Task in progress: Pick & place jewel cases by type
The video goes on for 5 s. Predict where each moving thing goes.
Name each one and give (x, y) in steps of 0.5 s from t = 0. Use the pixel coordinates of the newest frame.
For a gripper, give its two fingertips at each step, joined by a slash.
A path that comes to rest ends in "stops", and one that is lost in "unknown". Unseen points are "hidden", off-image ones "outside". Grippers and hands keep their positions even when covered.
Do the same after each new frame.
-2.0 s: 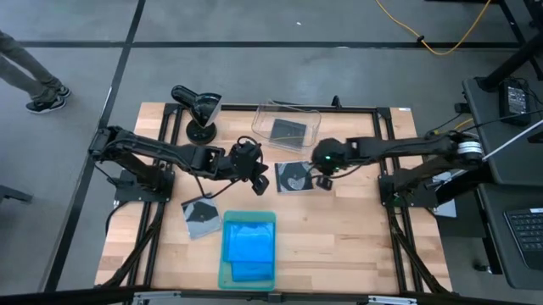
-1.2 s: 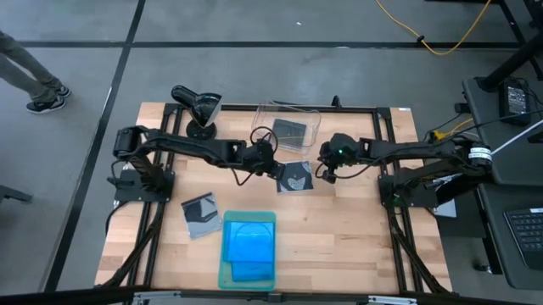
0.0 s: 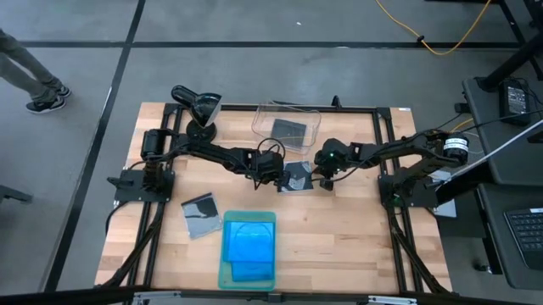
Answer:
robot's left gripper: (274, 179)/(283, 181) (274, 177)/(282, 178) (271, 177)/(280, 178) (276, 179)/(284, 179) (281, 166)/(288, 167) (295, 162)/(302, 163) (293, 163)/(300, 164) (294, 163)/(301, 164) (296, 162)/(302, 163) (296, 162)/(303, 163) (289, 165)/(296, 166)

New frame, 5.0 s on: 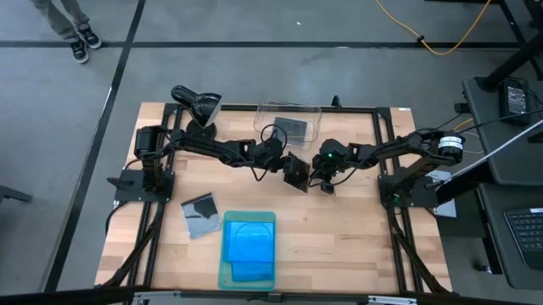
black jewel case: (297, 172) (297, 172) (294, 167) (289, 143) (285, 140) (279, 142) (274, 144) (278, 145) (282, 146) (290, 151) (303, 160)
robot's left gripper: (289, 165)/(296, 166) (290, 168)/(291, 168) (287, 166)/(287, 166) (279, 140)/(280, 141) (265, 141)/(265, 142) (262, 154)/(262, 155) (257, 149)/(258, 150) (269, 155)/(268, 156) (272, 153)/(272, 154) (276, 156)/(276, 158) (291, 163)/(291, 163)
robot's right gripper: (312, 179)/(312, 178) (312, 179)/(312, 178) (320, 174)/(320, 173) (317, 169)/(317, 168) (312, 174)/(312, 174) stops

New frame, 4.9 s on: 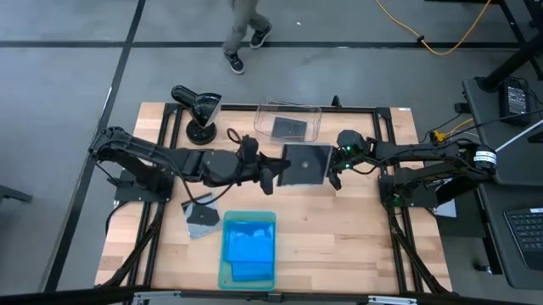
black jewel case: (305, 164) (298, 141) (292, 120) (293, 114) (293, 120) (292, 126) (291, 128) (290, 127) (290, 129) (286, 131) (280, 131)
robot's left gripper: (288, 162)/(289, 163) (286, 157)/(287, 157) (278, 116)/(279, 116) (284, 111)/(285, 111) (284, 113)/(285, 113) (284, 123)/(285, 123) (284, 123)/(285, 123) (282, 123)/(288, 124) (278, 123)/(286, 124) (274, 128)/(282, 129) (287, 118)/(294, 118)
robot's right gripper: (311, 174)/(311, 174) (312, 176)/(312, 175) (315, 173)/(315, 172) (313, 161)/(313, 160) (313, 153)/(313, 152) (313, 151)/(313, 151) (313, 152)/(313, 152) (315, 154)/(315, 154) stops

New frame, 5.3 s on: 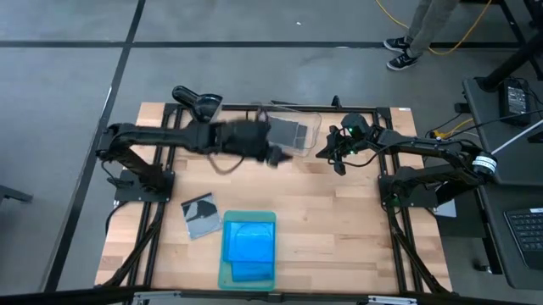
black jewel case: (201, 215) (201, 215) (201, 215) (207, 209) (213, 202) (228, 186) (242, 170) (242, 170) (242, 170) (242, 170) (257, 174)
robot's left gripper: (287, 153)/(293, 155) (220, 210)/(221, 210) (187, 237)/(188, 237) (195, 234)/(195, 234) (207, 222)/(207, 222) (217, 201)/(217, 201) (237, 185)/(238, 185) (233, 167)/(233, 167) (215, 167)/(215, 167) (220, 166)/(220, 166) (238, 167)/(238, 167)
robot's right gripper: (316, 156)/(316, 156) (316, 156)/(316, 155) (316, 156)/(316, 156) (316, 156)/(316, 156) (316, 156)/(316, 156) (316, 156)/(316, 156) (316, 156)/(316, 156) (313, 159)/(313, 159) (308, 162)/(308, 161) stops

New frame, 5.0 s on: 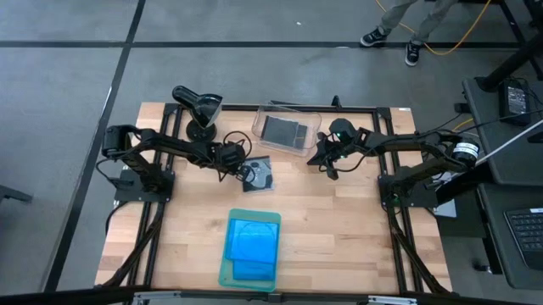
black jewel case: (257, 174) (257, 174) (262, 174) (266, 174) (270, 174) (270, 174) (272, 176) (281, 184) stops
robot's left gripper: (238, 167)/(238, 167) (241, 169)/(241, 169) (234, 181)/(234, 181) (258, 194)/(258, 194) (261, 176)/(261, 176) (247, 159)/(247, 159) (249, 170)/(249, 170) (262, 184)/(262, 185) (264, 190)/(264, 190) (262, 185)/(268, 187) (258, 181)/(266, 184)
robot's right gripper: (308, 164)/(308, 163) (307, 174)/(307, 174) (307, 175)/(307, 175) (308, 176)/(308, 176) (308, 177)/(308, 176) (305, 182)/(305, 181) (305, 188)/(305, 188) stops

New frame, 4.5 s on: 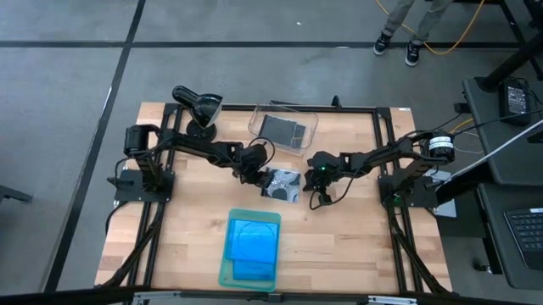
black jewel case: (281, 185) (284, 185) (287, 186) (288, 184) (290, 179) (295, 180) stops
robot's left gripper: (262, 185)/(268, 187) (258, 181)/(266, 184) (268, 184)/(276, 185) (273, 179)/(280, 181) (280, 170)/(287, 172) (285, 176)/(291, 180) (282, 176)/(289, 180) (284, 175)/(291, 178) (287, 163)/(294, 169) (294, 174)/(300, 181) (294, 176)/(301, 183)

